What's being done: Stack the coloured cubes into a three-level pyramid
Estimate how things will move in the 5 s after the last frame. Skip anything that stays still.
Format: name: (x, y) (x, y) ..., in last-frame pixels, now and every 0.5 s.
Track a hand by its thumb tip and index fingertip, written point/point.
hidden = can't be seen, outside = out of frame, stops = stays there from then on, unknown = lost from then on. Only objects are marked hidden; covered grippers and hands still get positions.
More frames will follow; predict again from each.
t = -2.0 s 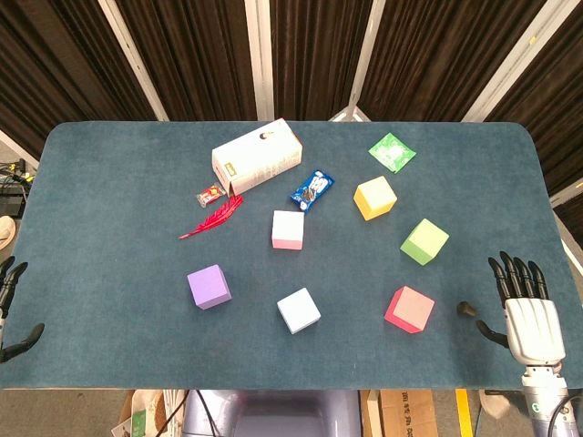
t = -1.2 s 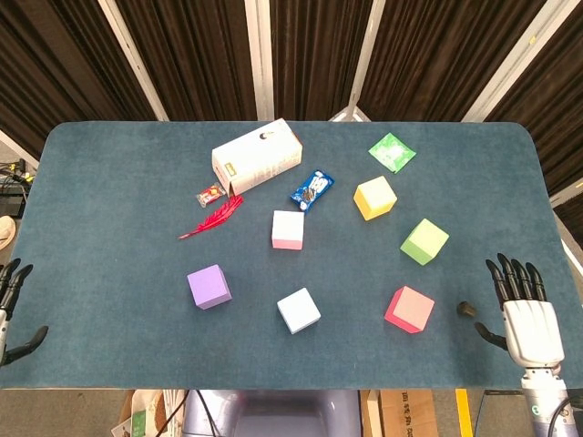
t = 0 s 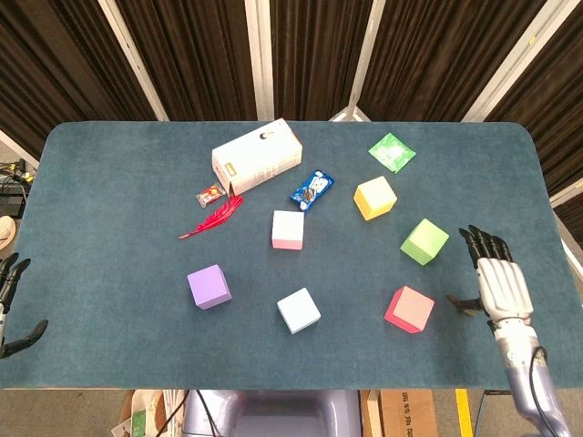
green cube: (424, 241) (424, 241) (424, 241) (424, 241) (424, 241) (424, 241) (424, 241) (424, 241) (424, 240) (403, 239) (358, 242)
right robot hand: (447, 297)/(460, 229) (404, 263)/(401, 200) (386, 240)/(383, 179) (395, 253)/(397, 191) (418, 264)/(425, 202) (418, 265)/(427, 211) (424, 261)/(434, 214) (423, 260)/(435, 216) (421, 259)/(432, 219) (403, 258)/(411, 217) (363, 261)/(363, 218)

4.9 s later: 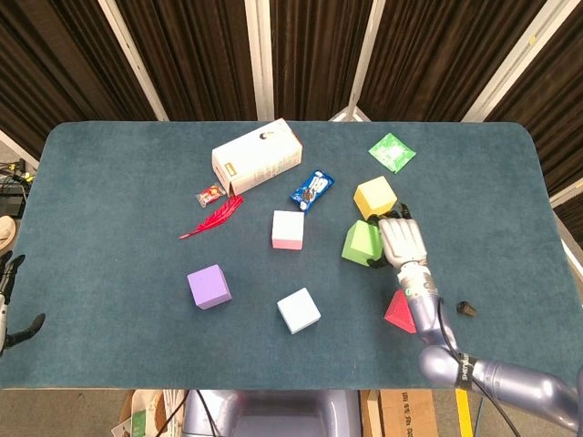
green cube: (363, 243) (338, 239) (331, 234) (322, 235) (319, 232) stops
right robot hand: (368, 261)/(369, 218) (343, 259)/(342, 217) (336, 253)/(333, 212) (328, 254)/(322, 212) (325, 249)/(321, 208) (324, 250)/(318, 210) (322, 250)/(316, 211) (322, 249)/(315, 210) (321, 250)/(315, 210) (320, 250)/(314, 211) (322, 256)/(313, 207)

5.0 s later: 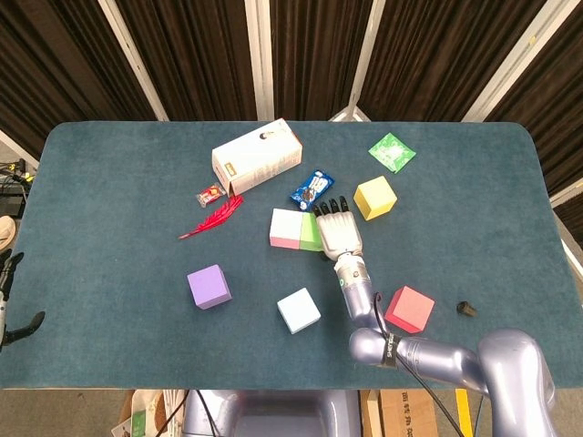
left robot hand: (43, 312)/(23, 253) (43, 310)/(22, 250) (53, 313)/(38, 252) (66, 318)/(56, 257) (76, 312)/(74, 246) (106, 316)/(110, 249) (145, 314)/(146, 252) (171, 310)/(173, 251) (183, 307)/(184, 249) (193, 310)/(194, 252) (204, 309)/(206, 260)
right robot hand: (322, 256)/(313, 207) (325, 257)/(314, 194) (404, 259)/(411, 192) (444, 302)/(455, 237) (459, 321)/(471, 260) (455, 323)/(465, 262) (452, 323)/(462, 263) (454, 323)/(463, 263) (455, 323)/(464, 263) (457, 322)/(468, 262) (458, 322)/(470, 261)

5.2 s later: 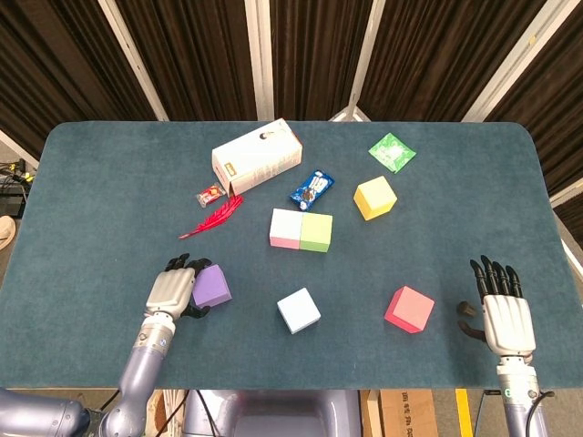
purple cube: (210, 287) (208, 284) (200, 275) (191, 255) (193, 228) (203, 215) (217, 212) (229, 214) (238, 214) (243, 217) (249, 220)
left robot hand: (209, 308)/(211, 263) (204, 300)/(205, 261) (195, 290)/(199, 254) (184, 269)/(193, 234) (185, 240)/(194, 206) (197, 228)/(205, 193) (211, 224)/(218, 191) (223, 226)/(231, 193) (232, 226)/(240, 194) (237, 229)/(246, 197) (243, 231)/(251, 200)
right robot hand: (458, 321)/(471, 260) (458, 322)/(471, 261) (458, 321)/(471, 261) (457, 321)/(469, 261) (458, 320)/(470, 261) (460, 318)/(472, 259) (463, 317)/(474, 257) (466, 316)/(478, 256) stops

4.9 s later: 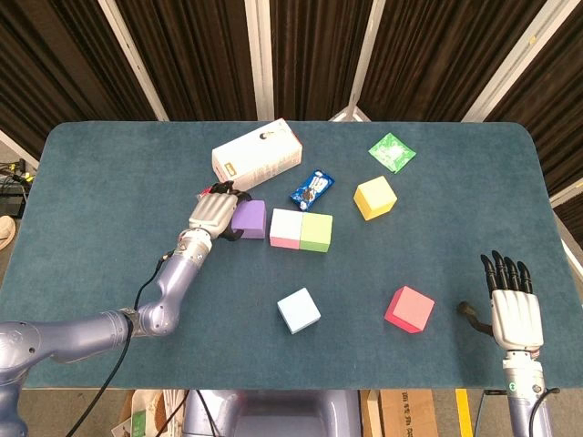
left robot hand: (242, 230)/(251, 199) (245, 235)/(254, 204) (248, 236)/(257, 204) (251, 237)/(260, 206) (251, 237)/(261, 206) (251, 237)/(261, 205) (251, 239)/(261, 204) (249, 241)/(262, 197) (249, 237)/(261, 192) (253, 237)/(264, 195) (254, 236)/(264, 202)

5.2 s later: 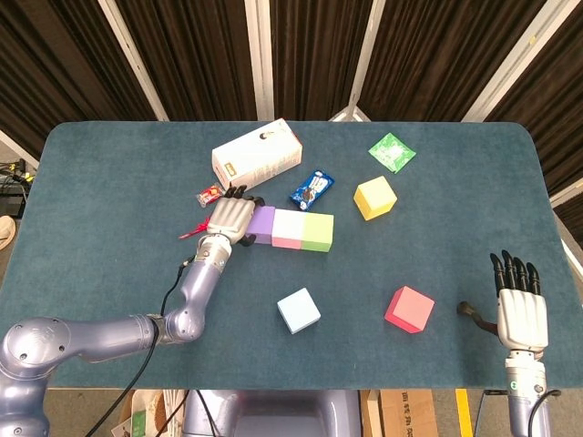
left robot hand: (255, 236)/(264, 204) (252, 236)/(261, 204) (251, 238)/(261, 206) (252, 239)/(261, 207) (253, 239)/(262, 206) (254, 239)/(264, 206) (254, 242)/(266, 197) (225, 232)/(232, 171) (156, 253)/(153, 185) (81, 304)/(68, 241) (76, 315)/(60, 255)
right robot hand: (473, 314)/(491, 254) (473, 314)/(491, 254) (472, 314)/(491, 254) (472, 314)/(491, 254) (473, 314)/(492, 254) (474, 314)/(494, 254) (475, 314)/(495, 254) (473, 317)/(491, 256) (469, 323)/(480, 259) (457, 334)/(466, 266) (448, 340)/(464, 271)

